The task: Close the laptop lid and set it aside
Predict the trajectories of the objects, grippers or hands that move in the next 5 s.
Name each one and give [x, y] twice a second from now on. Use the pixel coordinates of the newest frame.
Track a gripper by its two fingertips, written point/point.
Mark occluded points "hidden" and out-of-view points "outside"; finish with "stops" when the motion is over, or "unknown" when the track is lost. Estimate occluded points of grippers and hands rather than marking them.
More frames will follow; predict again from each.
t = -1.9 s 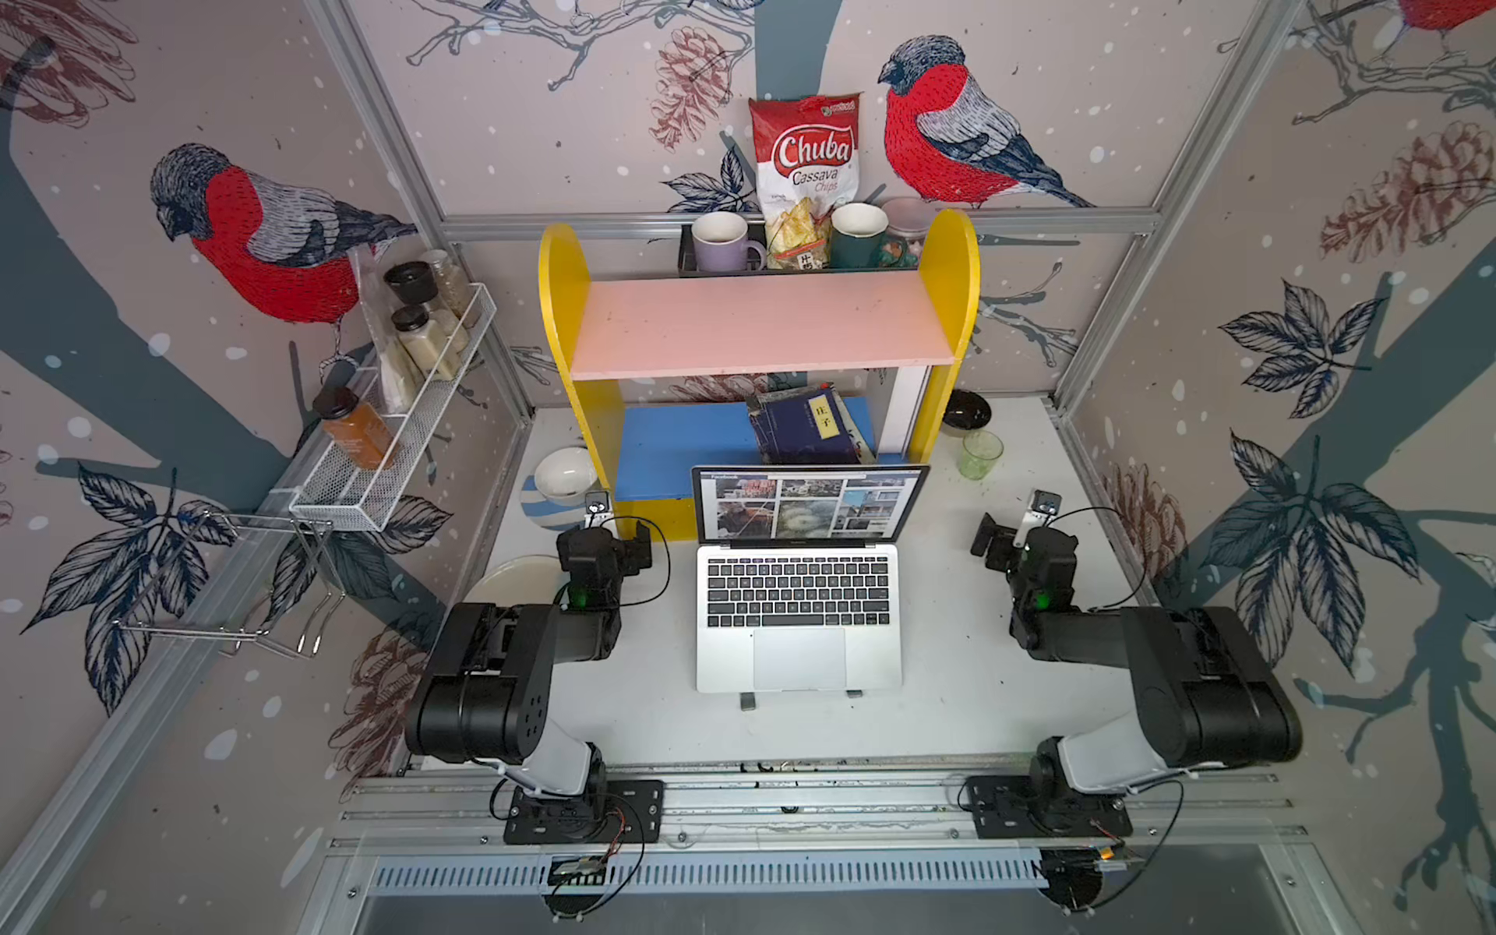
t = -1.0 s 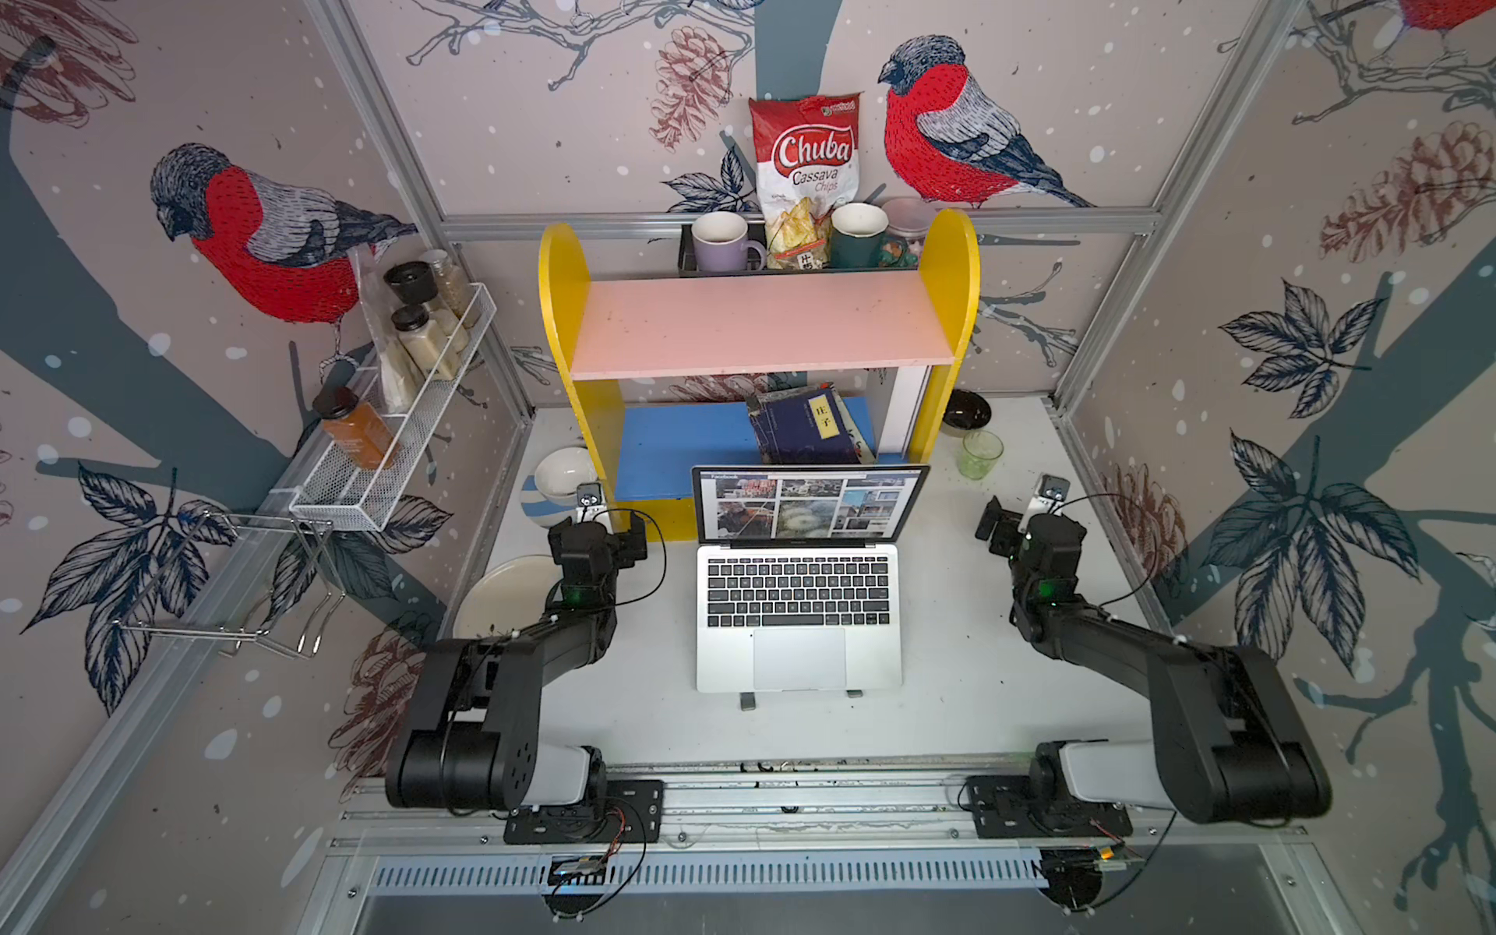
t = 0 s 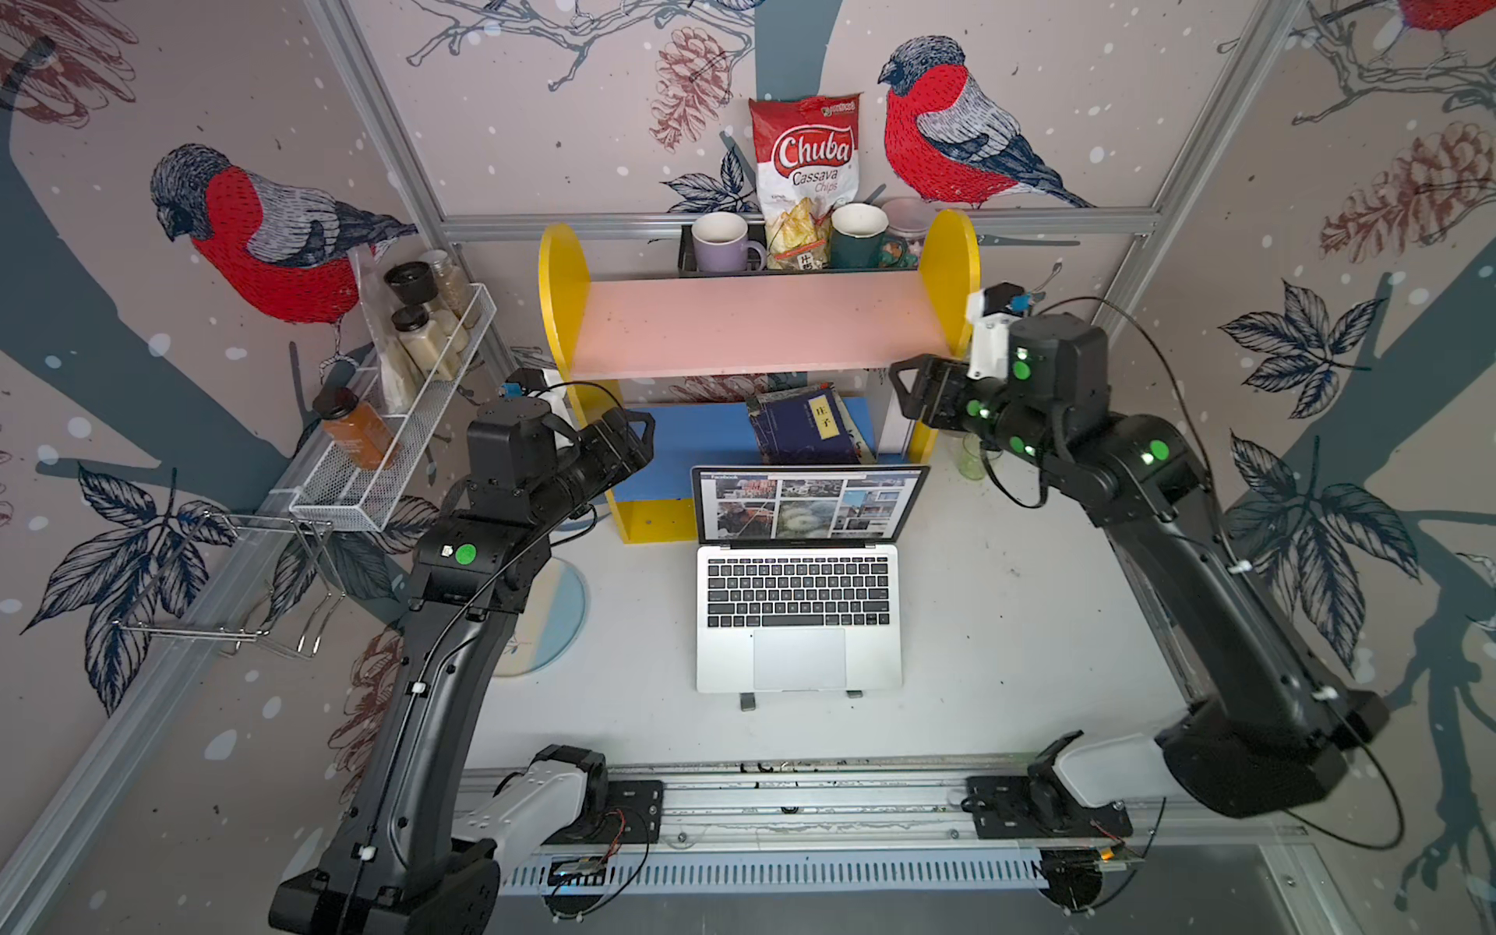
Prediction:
silver laptop: [802, 580] [802, 580] [802, 580] [802, 580] [802, 584] [802, 590] [800, 600] [799, 613] stops
robot's left gripper: [607, 445]/[649, 418] [613, 476]/[655, 448] [622, 491]/[664, 462] [623, 495]/[665, 465] [623, 493]/[665, 464] [625, 495]/[666, 465] [628, 499]/[668, 468] [629, 500]/[668, 469] [629, 503]/[669, 473] [637, 508]/[675, 478] [665, 523]/[702, 499]
robot's right gripper: [894, 369]/[942, 377] [811, 397]/[846, 391] [824, 421]/[849, 415] [811, 436]/[833, 430] [795, 455]/[816, 447] [786, 469]/[806, 461] [783, 487]/[802, 478] [776, 511]/[795, 502] [775, 526]/[792, 517] [780, 532]/[797, 523] [787, 546]/[812, 534]

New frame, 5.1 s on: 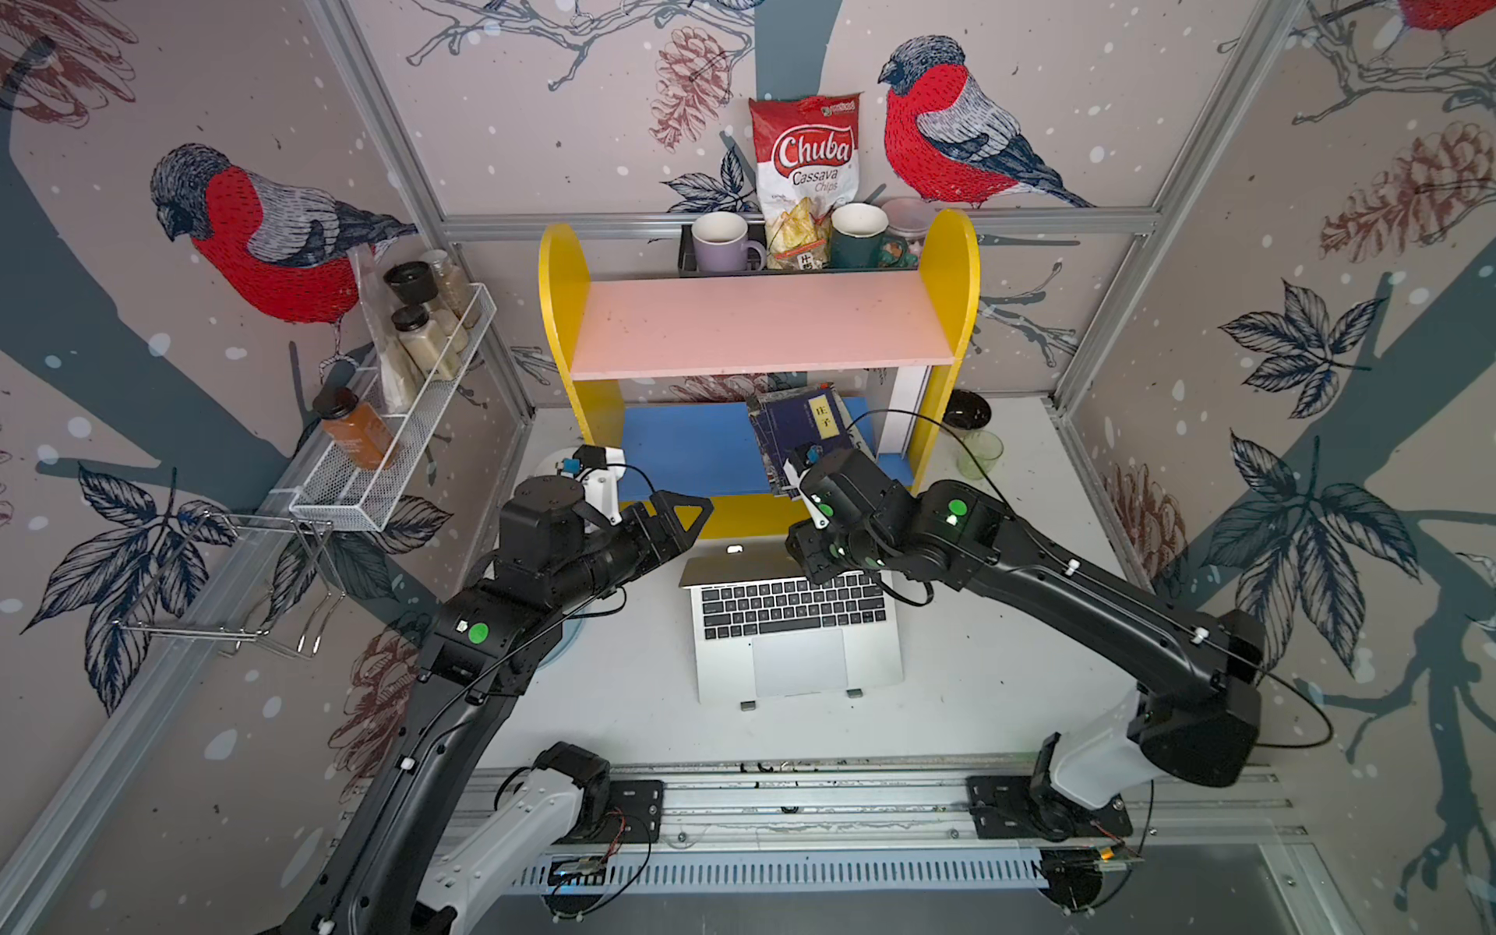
robot's left gripper: [674, 527]/[710, 504] [700, 564]/[737, 544] [698, 572]/[735, 551] [687, 565]/[726, 545] [681, 532]/[723, 512] [711, 548]/[752, 529] [713, 580]/[756, 564] [701, 604]/[744, 587] [695, 626]/[738, 608] [698, 635]/[741, 616] [702, 646]/[743, 627]
robot's right gripper: [788, 548]/[815, 535] [795, 563]/[834, 546] [800, 567]/[844, 550] [809, 534]/[861, 518] [841, 556]/[884, 544] [839, 580]/[881, 566] [836, 600]/[878, 584] [835, 619]/[877, 602] [832, 639]/[876, 621] [830, 653]/[876, 634] [827, 661]/[873, 644]

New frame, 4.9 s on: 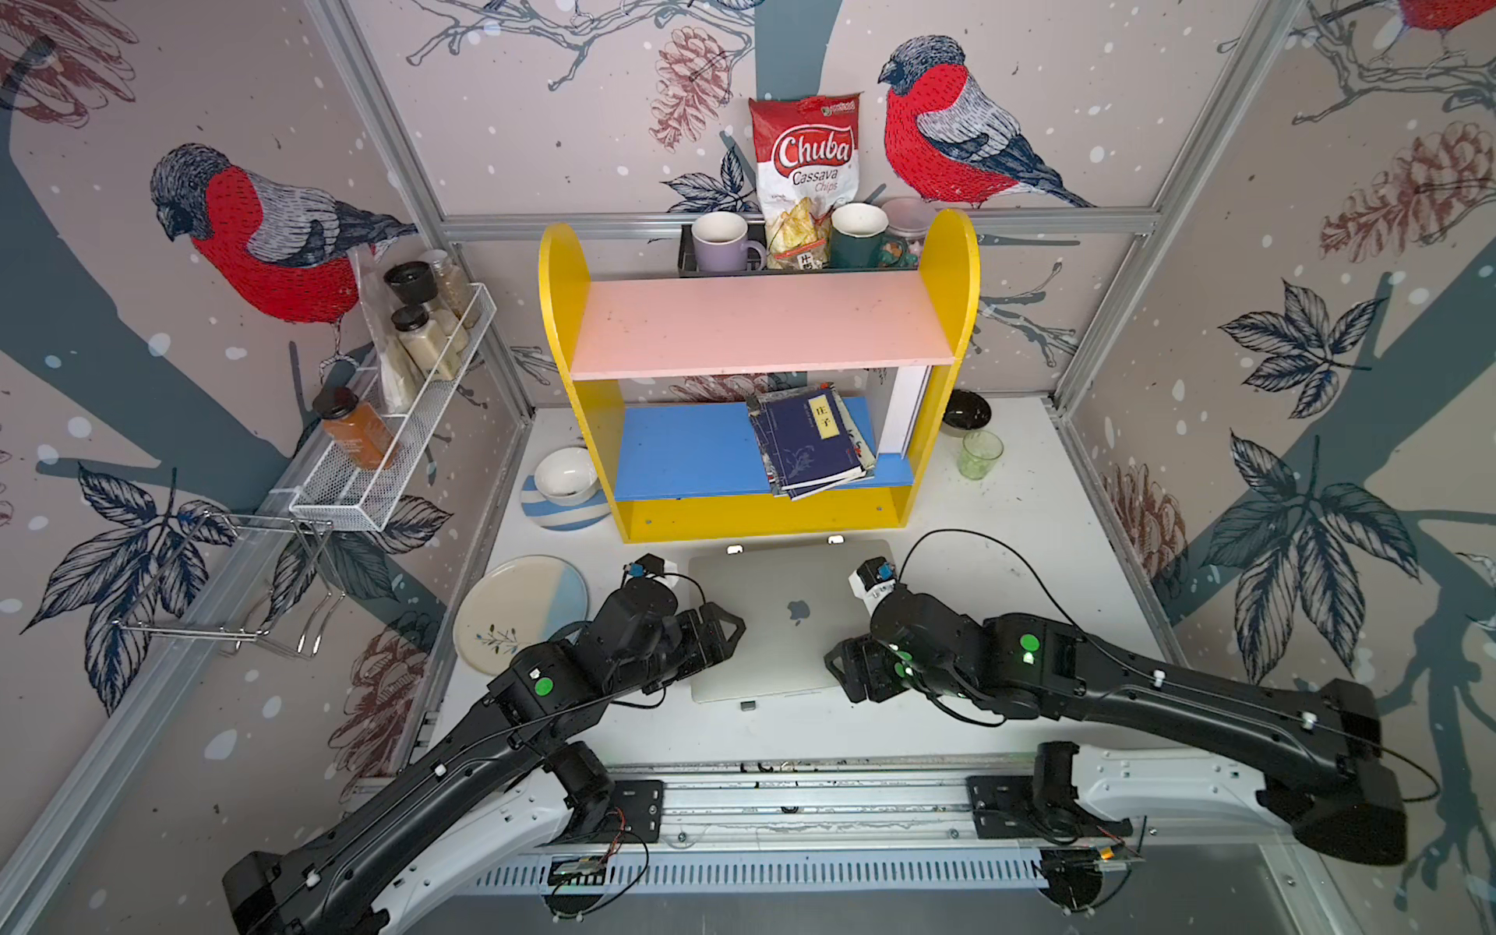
robot's left gripper: [701, 645]/[742, 626] [705, 652]/[745, 632] [708, 655]/[749, 635] [713, 654]/[753, 633] [714, 655]/[753, 634] [717, 655]/[756, 634] [717, 635]/[754, 615] [674, 653]/[714, 638] [692, 645]/[717, 638] [696, 639]/[724, 636] [704, 634]/[732, 631]
robot's right gripper: [828, 661]/[874, 644] [825, 668]/[871, 651] [824, 668]/[869, 654] [822, 669]/[867, 655] [814, 672]/[859, 659] [811, 672]/[856, 660] [819, 663]/[862, 652] [898, 609]/[933, 618] [896, 617]/[916, 624] [892, 606]/[908, 612] [873, 600]/[883, 606]

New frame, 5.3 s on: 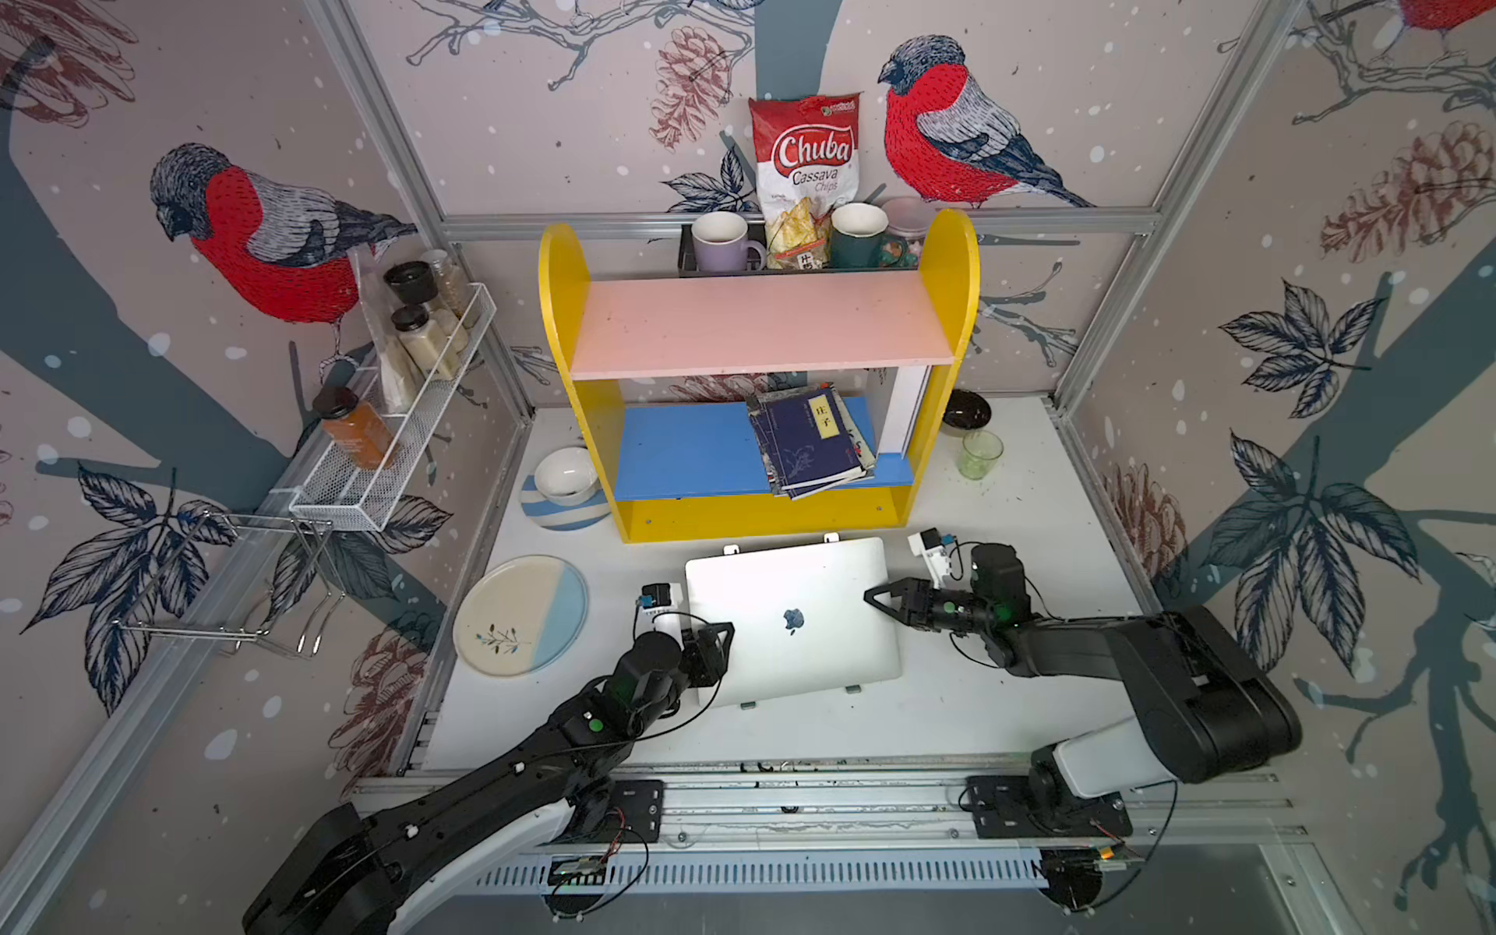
silver laptop: [792, 619] [788, 612] [782, 605] [778, 604] [775, 602] [776, 599] [781, 594] [786, 591] [796, 577] [804, 562] [807, 559]
robot's left gripper: [706, 630]/[733, 627] [704, 624]/[732, 620] [698, 618]/[723, 613] [693, 616]/[717, 610] [690, 612]/[711, 604] [692, 613]/[709, 604] [695, 607]/[707, 597] [705, 608]/[713, 598] [719, 601]/[724, 592] [726, 550]/[724, 544] [720, 551]/[718, 546]
robot's right gripper: [866, 597]/[873, 601] [864, 583]/[870, 586] [857, 577]/[864, 580] [855, 579]/[860, 583] [852, 572]/[856, 576] [852, 565]/[856, 568] [854, 553]/[857, 556] [857, 547]/[860, 551] [859, 552]/[867, 559] [866, 536]/[870, 543] [879, 539]/[882, 546]

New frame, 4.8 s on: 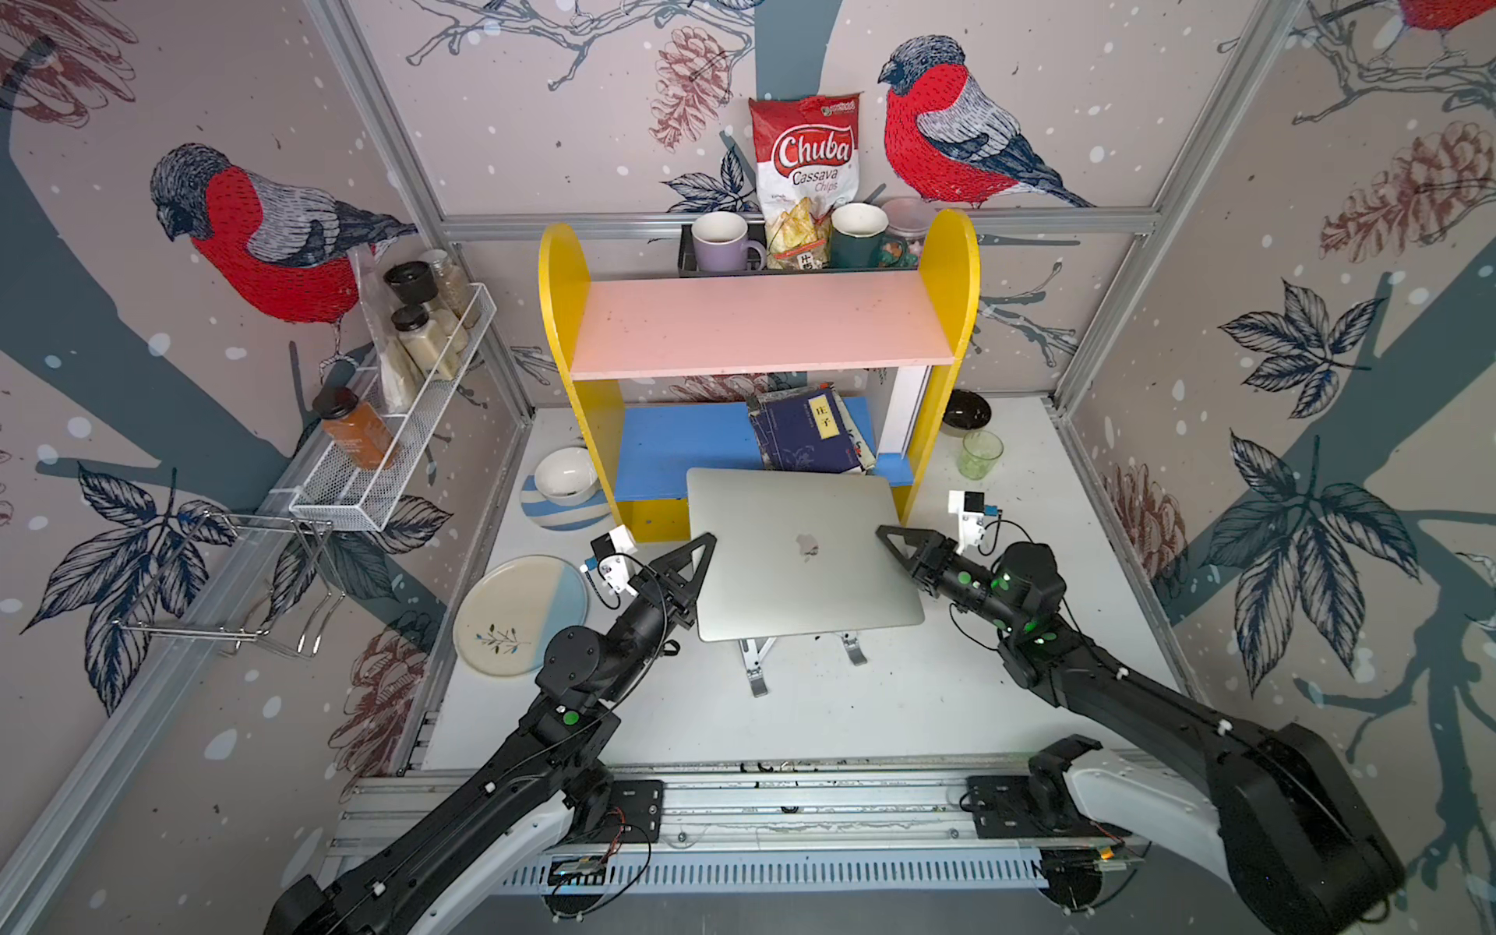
silver laptop: [806, 554] [809, 566] [809, 568] [812, 564] [813, 567] [811, 575] [810, 539] [805, 464] [795, 395] stops
robot's left gripper: [720, 545]/[718, 540] [722, 558]/[721, 553] [717, 567]/[718, 563] [716, 569]/[717, 564] [715, 568]/[716, 563] [716, 570]/[718, 565] [714, 544]/[715, 539] [673, 444]/[674, 439] [660, 378]/[660, 376] [669, 366]/[669, 364] [681, 409]/[681, 407]
robot's right gripper: [874, 533]/[877, 540] [881, 546]/[884, 554] [889, 538]/[890, 546] [896, 524]/[894, 531] [893, 550]/[891, 556] [886, 564]/[886, 569] [888, 538]/[887, 544] [883, 454]/[881, 459] [877, 390]/[873, 396] stops

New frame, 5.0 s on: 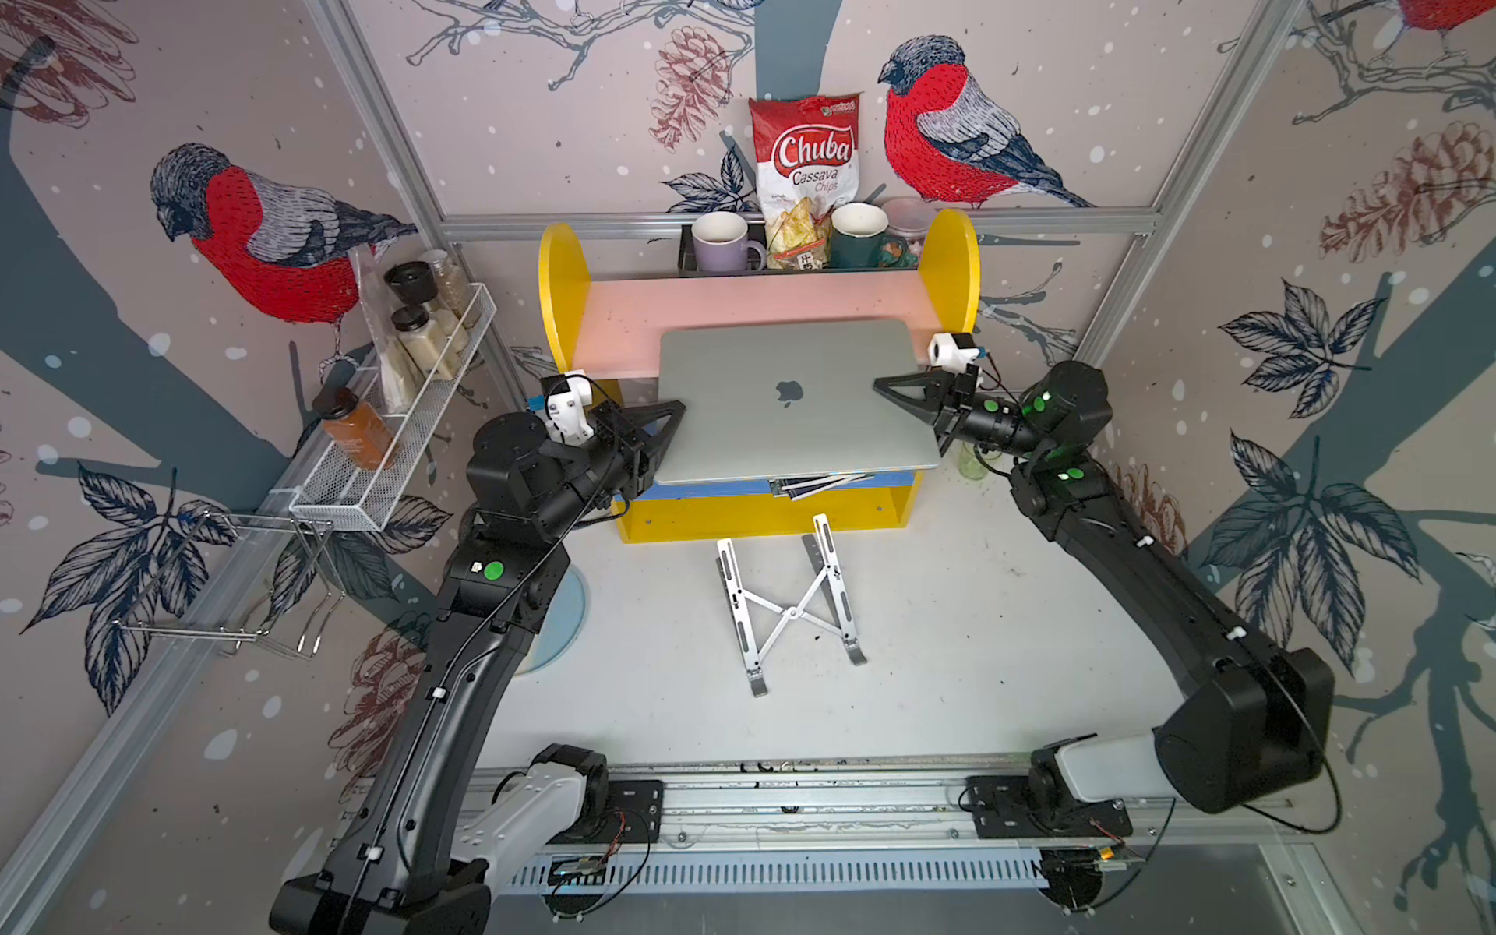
silver laptop: [792, 402] [792, 392] [779, 377] [768, 368] [765, 365] [767, 362] [767, 362] [767, 360] [769, 344] [771, 348] [755, 355]
robot's left gripper: [681, 406]/[681, 405] [654, 406]/[658, 386] [608, 439]/[625, 421] [614, 479]/[636, 463] [689, 472]/[716, 459] [708, 444]/[735, 428] [719, 425]/[744, 405] [748, 407]/[757, 396] [751, 384]/[752, 382] [751, 396]/[752, 392] [735, 401]/[735, 397]
robot's right gripper: [878, 382]/[875, 390] [880, 373]/[877, 382] [863, 361]/[861, 371] [851, 362]/[849, 371] [845, 362]/[844, 370] [848, 360]/[847, 369] [849, 361]/[848, 369] [849, 360]/[848, 368] [850, 353]/[847, 366] [852, 343]/[844, 381] [855, 339]/[847, 383]

